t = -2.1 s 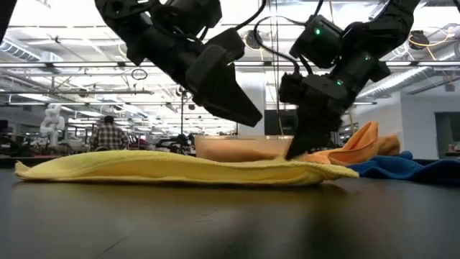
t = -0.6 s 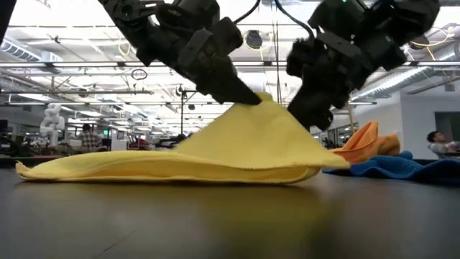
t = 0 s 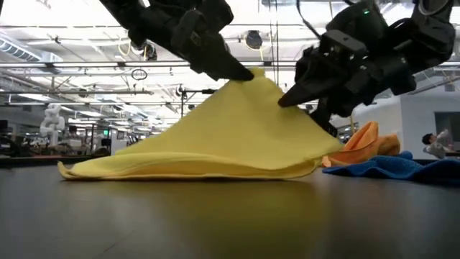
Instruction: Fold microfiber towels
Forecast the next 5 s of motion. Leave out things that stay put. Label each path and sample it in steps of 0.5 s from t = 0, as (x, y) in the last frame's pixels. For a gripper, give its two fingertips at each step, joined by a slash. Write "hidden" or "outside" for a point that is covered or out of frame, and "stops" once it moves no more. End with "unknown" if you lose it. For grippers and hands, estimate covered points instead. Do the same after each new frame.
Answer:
yellow microfiber towel: (224, 142) (228, 142) (231, 142) (255, 129) (264, 115) (243, 107) (228, 112) (233, 146) (235, 144) (230, 145) (226, 148)
robot's left gripper: (251, 77)/(251, 77) (242, 80)/(242, 80) (236, 81)/(236, 81) (244, 66)/(244, 66) (244, 40)/(244, 40) outside outside (195, 94)/(195, 94) (186, 106)/(186, 106) (159, 107)/(159, 107) (151, 120)/(147, 121)
robot's right gripper: (281, 105)/(281, 137) (290, 133)/(291, 153) (304, 146)/(304, 147) (345, 103)/(345, 103) (344, 69)/(344, 69) outside outside (294, 98)/(294, 98) (289, 87)/(289, 87) (291, 107)/(291, 107) (310, 125)/(308, 129)

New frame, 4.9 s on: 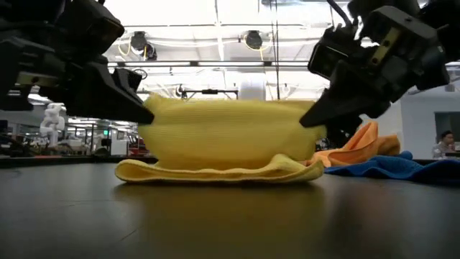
yellow microfiber towel: (226, 146) (226, 154) (225, 163) (224, 168) (224, 168) (221, 164) (242, 134) (249, 118) (254, 128) (250, 140) (249, 144)
robot's left gripper: (152, 119)/(150, 119) (138, 134)/(128, 134) (169, 101)/(164, 96) (175, 139)/(169, 126) (181, 174)/(176, 154) (174, 175)/(173, 173) (217, 94)/(217, 94) (221, 89)/(221, 89) (228, 124)/(228, 124) (229, 131)/(229, 131) (223, 116)/(229, 116)
robot's right gripper: (304, 125)/(304, 127) (331, 103)/(315, 126) (281, 122)/(282, 136) (282, 132)/(284, 149) (289, 159)/(291, 176) (293, 170)/(293, 173) (288, 97)/(288, 97) (285, 92)/(285, 92) (287, 113)/(287, 113) (285, 131)/(286, 131) (289, 107)/(295, 109)

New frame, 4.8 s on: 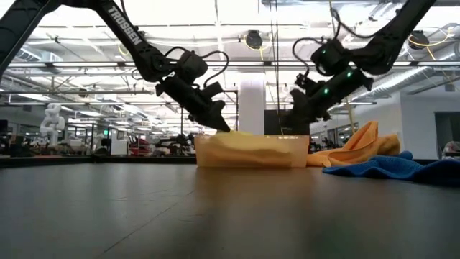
orange microfiber towel: (358, 150) (358, 150) (359, 150) (359, 147) (334, 97) (338, 72) (292, 101) (281, 110) (280, 111) (280, 111) (287, 90)
robot's left gripper: (227, 130)/(230, 130) (221, 73)/(225, 69) (230, 34)/(231, 30) (231, 20)/(231, 14) (227, 24)/(228, 19) (215, 16)/(213, 10) (218, 79)/(219, 75) (218, 146)/(226, 144) (211, 163)/(226, 163) (227, 160)/(230, 160) (167, 53)/(167, 53)
robot's right gripper: (285, 121)/(288, 123) (310, 97)/(313, 98) (353, 130)/(357, 129) (359, 132)/(360, 131) (307, 11)/(307, 11) outside (259, 3)/(259, 3) (252, 28)/(252, 28) (252, 24)/(252, 24) (252, 24)/(252, 24) outside

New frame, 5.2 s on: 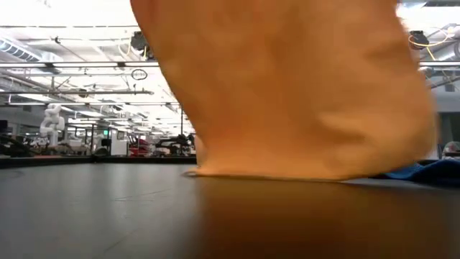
orange microfiber towel: (291, 79) (230, 122) (191, 156) (186, 165) (187, 167) (189, 166) (197, 161) (207, 154) (210, 149) (202, 148) (199, 149)
robot's left gripper: outside outside (148, 86)/(148, 86) (154, 111)/(154, 111) (150, 133)/(150, 133) (148, 134)/(148, 134) (147, 134)/(146, 135) (151, 113)/(151, 113) (117, 123)/(115, 123) (86, 113)/(84, 113) (57, 133)/(54, 133)
robot's right gripper: outside outside (295, 110)/(294, 114) (268, 108)/(270, 114) (253, 148)/(256, 152) (246, 148)/(247, 149) (249, 118)/(249, 118) (271, 78)/(271, 78) (281, 69)/(281, 69) (297, 91)/(297, 91) (309, 82)/(309, 82)

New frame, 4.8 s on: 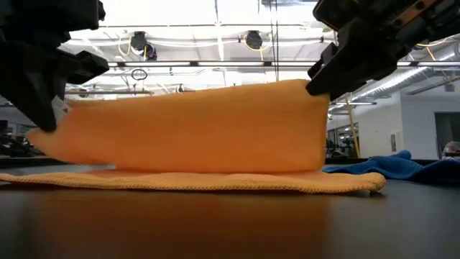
orange microfiber towel: (195, 150) (204, 148) (207, 147) (210, 145) (210, 146) (208, 158) (211, 169) (212, 173) (212, 173) (212, 173) (217, 170)
robot's left gripper: (55, 130)/(51, 130) (83, 130)/(83, 130) (88, 122)/(88, 122) (123, 98)/(122, 98) (108, 99)/(108, 99) (54, 120)/(51, 120) (59, 111)/(36, 108) (135, 101)/(122, 100) (215, 117)/(206, 111) (238, 128)/(231, 121) (256, 109)/(254, 97)
robot's right gripper: (307, 92)/(307, 92) (299, 68)/(299, 68) (315, 94)/(315, 94) (294, 71)/(294, 71) (318, 86)/(318, 86) (347, 111)/(347, 111) (386, 92)/(367, 106) (316, 123)/(315, 130) (325, 150)/(325, 161) (328, 167)/(328, 174) (306, 138)/(306, 139)

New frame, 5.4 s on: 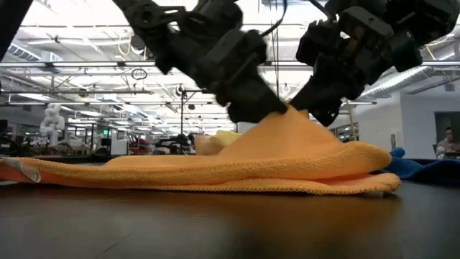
orange microfiber towel: (230, 164) (230, 163) (234, 158) (238, 148) (235, 135) (233, 132) (233, 106) (231, 86) (222, 117) (222, 141) (219, 142)
robot's left gripper: (282, 123)/(283, 109) (287, 113)/(282, 93) (284, 108)/(283, 103) (282, 95)/(282, 95) (261, 73)/(261, 73) (254, 74)/(254, 74) (245, 29)/(245, 29) outside (210, 36)/(210, 36) (206, 103)/(206, 103) (190, 102)/(190, 102)
robot's right gripper: (290, 109)/(290, 109) (290, 109)/(290, 109) (286, 84)/(286, 85) (305, 110)/(303, 125) (310, 116)/(306, 140) (321, 123)/(319, 130) (322, 39)/(322, 39) outside (328, 42)/(328, 42) (293, 100)/(293, 100) (291, 93)/(291, 93)

